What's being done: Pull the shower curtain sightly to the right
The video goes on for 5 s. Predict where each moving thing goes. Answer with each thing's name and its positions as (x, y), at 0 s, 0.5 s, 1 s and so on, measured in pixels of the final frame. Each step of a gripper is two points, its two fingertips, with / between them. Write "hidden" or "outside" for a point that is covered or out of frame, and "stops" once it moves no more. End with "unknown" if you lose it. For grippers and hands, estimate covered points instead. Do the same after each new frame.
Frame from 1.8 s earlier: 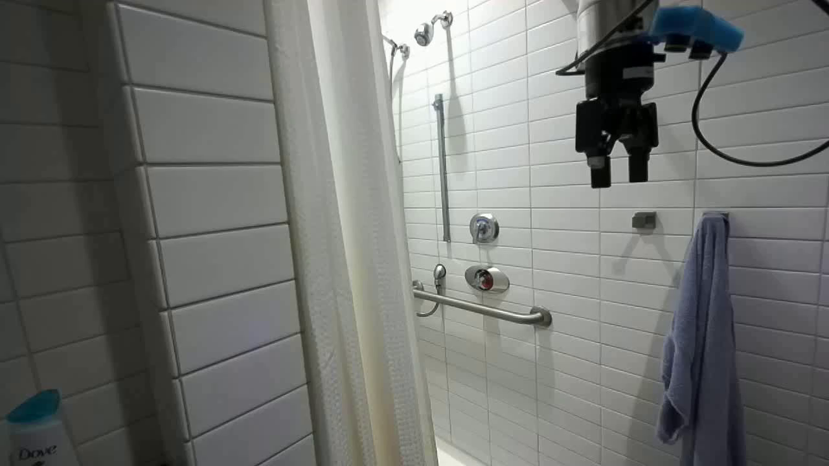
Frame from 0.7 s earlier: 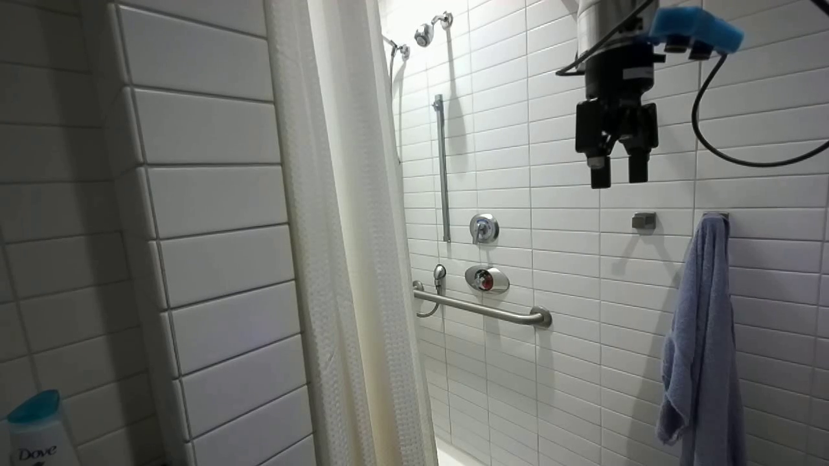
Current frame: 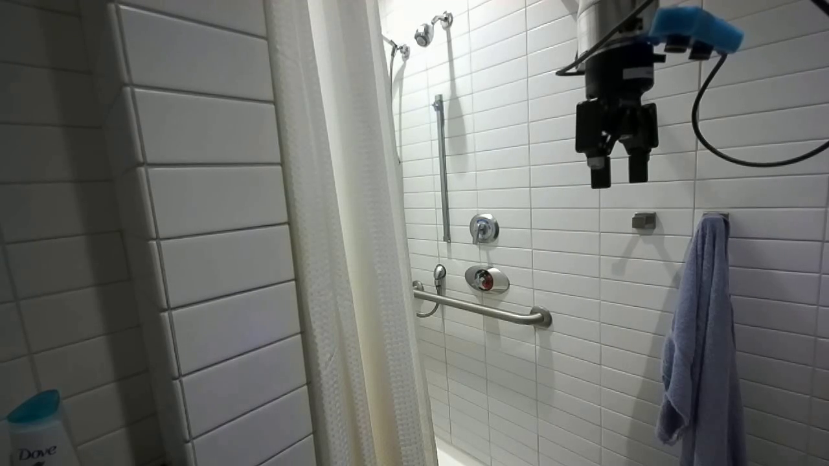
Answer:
gripper: (636, 186)/(602, 191) (636, 186)/(602, 191) (636, 186)/(602, 191) (623, 185)/(593, 190) (580, 183)/(567, 190) (545, 178)/(546, 186) (516, 167)/(529, 171) (507, 157)/(526, 163) (510, 159)/(529, 164) (504, 152)/(528, 162) (504, 150)/(537, 165)

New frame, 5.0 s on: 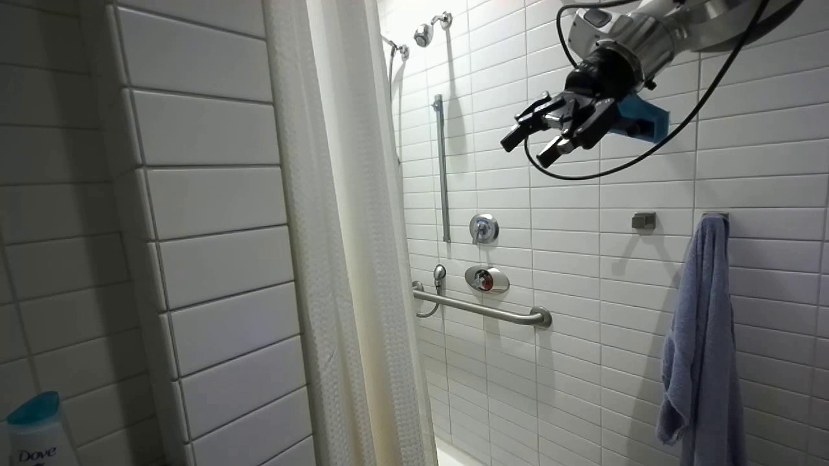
gripper: (504, 150)/(537, 165) (493, 123)/(529, 126) (484, 100)/(513, 89) (482, 102)/(497, 93) (474, 85)/(469, 69) (474, 92)/(475, 79) (474, 85)/(485, 69) (476, 83)/(490, 66) (475, 81)/(488, 62) (461, 67)/(470, 39) (433, 44)/(434, 9)

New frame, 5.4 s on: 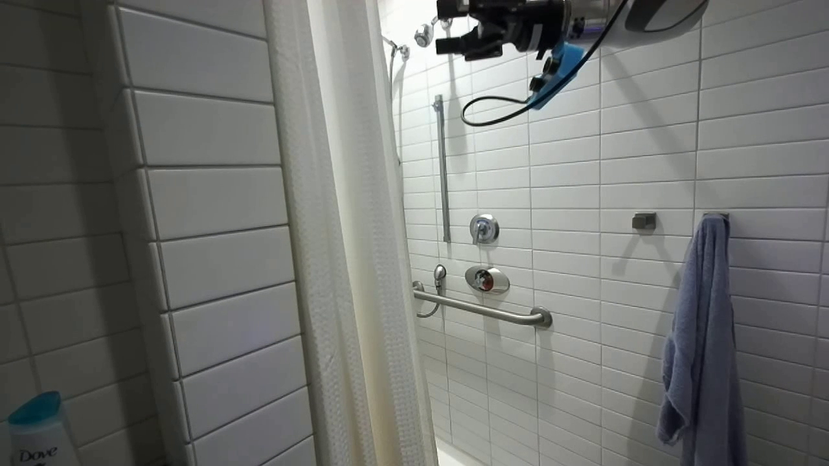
white shower curtain: (348, 233) (348, 233) (347, 233) (346, 234) (344, 235) (345, 235) (356, 234) (367, 233) (376, 232) (383, 231) (389, 230)
gripper: (433, 45)/(434, 10) (417, 55)/(416, 22) (379, 58)/(368, 30) (366, 59)/(351, 36) (349, 53)/(340, 42) (343, 44)/(342, 44) (364, 49)/(363, 49) (399, 54)/(399, 54) (425, 59)/(424, 59) (443, 62)/(442, 62) (455, 62)/(454, 62)

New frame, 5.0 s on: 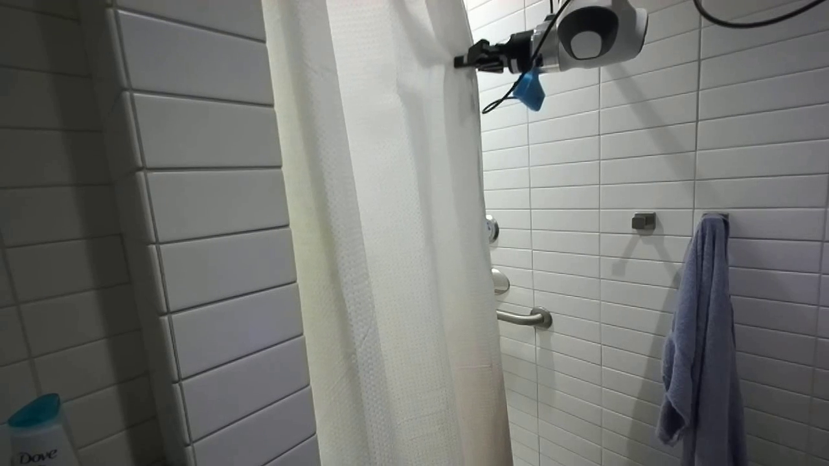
gripper: (455, 62)/(454, 62) (461, 62)/(456, 58) (461, 62)/(446, 51) (447, 59)/(432, 48) (443, 56)/(428, 45) (443, 59)/(428, 48) (443, 59)/(429, 49) (443, 59)/(429, 49) (444, 60)/(430, 49) (453, 49)/(437, 43) (458, 40)/(443, 37)

